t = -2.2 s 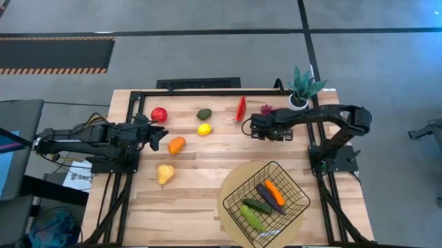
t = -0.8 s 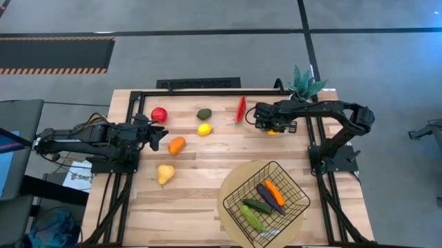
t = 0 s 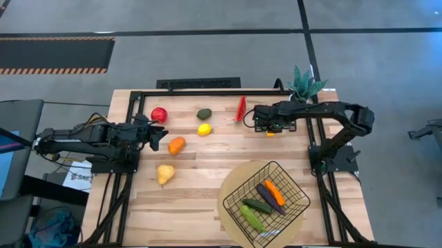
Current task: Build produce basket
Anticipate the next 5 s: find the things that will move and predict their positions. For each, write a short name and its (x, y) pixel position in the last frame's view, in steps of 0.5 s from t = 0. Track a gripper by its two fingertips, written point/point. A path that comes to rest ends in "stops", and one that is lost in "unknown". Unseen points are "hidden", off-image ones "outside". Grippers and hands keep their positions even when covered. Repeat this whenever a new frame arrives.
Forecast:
yellow bell pepper: (271, 131) (263, 140) hidden hidden hidden hidden hidden hidden (258, 198) stops
robot's right gripper: (272, 130)/(272, 130) (266, 138)/(266, 138) (264, 169)/(264, 169) (269, 194)/(269, 194) (260, 196)/(260, 196) (258, 193)/(258, 193) (257, 198)/(257, 198) (256, 199)/(258, 197) (256, 197)/(259, 194) (260, 177)/(263, 174) (265, 146)/(268, 143)

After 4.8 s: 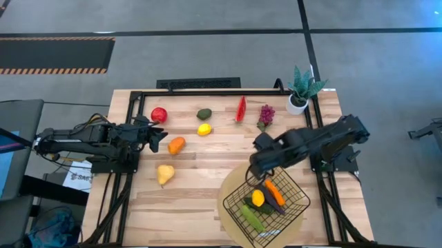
robot's left gripper: (164, 130)/(168, 134) (165, 129)/(169, 133) (168, 119)/(172, 123) (182, 114)/(185, 118) (165, 115)/(171, 119) (165, 115)/(171, 120) (166, 116)/(171, 120) (165, 116)/(171, 120) (166, 117)/(171, 122) (165, 121)/(169, 127) (165, 122)/(169, 128)
robot's right gripper: (263, 159)/(266, 156) (270, 133)/(273, 130) (268, 129)/(271, 126) (269, 125)/(271, 121) (284, 114)/(289, 110) (275, 126)/(282, 121) (268, 130)/(276, 124) (258, 123)/(266, 119) (248, 119)/(257, 118) (260, 120)/(269, 121) (262, 122)/(271, 123)

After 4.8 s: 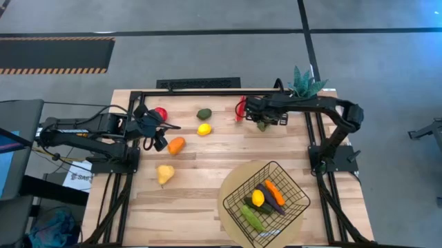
purple grape bunch: (266, 117) (265, 118) (266, 117) (259, 116) (254, 114) (246, 116) (246, 142) (264, 176) (274, 197) (272, 198) (269, 199)
robot's right gripper: (260, 119)/(269, 121) (262, 123)/(271, 124) (264, 122)/(271, 122) (263, 125)/(264, 125) (255, 117)/(255, 117) (251, 112)/(251, 112) (250, 155)/(250, 155) (276, 199)/(276, 199) (277, 199)/(277, 199) (274, 206)/(274, 206) (272, 204)/(272, 204)

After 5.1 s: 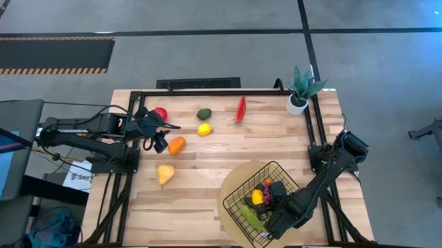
robot's left gripper: (166, 125)/(169, 131) (166, 125)/(169, 131) (166, 125)/(169, 131) (166, 125)/(169, 131) (166, 125)/(169, 131) (166, 125)/(169, 131) (166, 125)/(169, 131) (166, 125)/(169, 131) (165, 125)/(169, 131) (162, 119)/(167, 124) (141, 106)/(147, 111)
robot's right gripper: (272, 204)/(272, 204) (272, 204)/(272, 204) (272, 206)/(272, 206) (271, 209)/(271, 209) (271, 210)/(271, 210) (270, 210)/(272, 209) (266, 213)/(270, 211) (262, 213)/(273, 209) (243, 205)/(252, 198) (220, 169)/(228, 160) (204, 142)/(209, 132)

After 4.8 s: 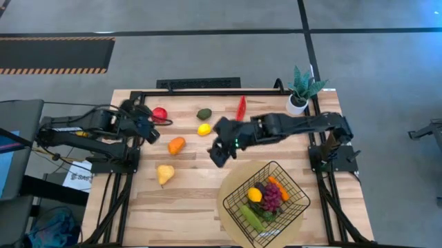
robot's left gripper: (151, 114)/(156, 120) (136, 114)/(142, 118) (139, 131)/(146, 132) (149, 133)/(155, 132) (154, 128)/(161, 127) (157, 125)/(163, 125) (157, 126)/(163, 126) (157, 127)/(164, 127) (157, 127)/(164, 127) (156, 125)/(163, 125) (156, 123)/(163, 122)
robot's right gripper: (207, 152)/(214, 143) (213, 118)/(219, 108) (258, 74)/(267, 65) (274, 61)/(284, 52) (274, 61)/(284, 51) (274, 61)/(284, 52) (275, 64)/(285, 54) (275, 63)/(285, 54) (276, 62)/(286, 52) (282, 55)/(293, 46) (282, 56)/(293, 47)

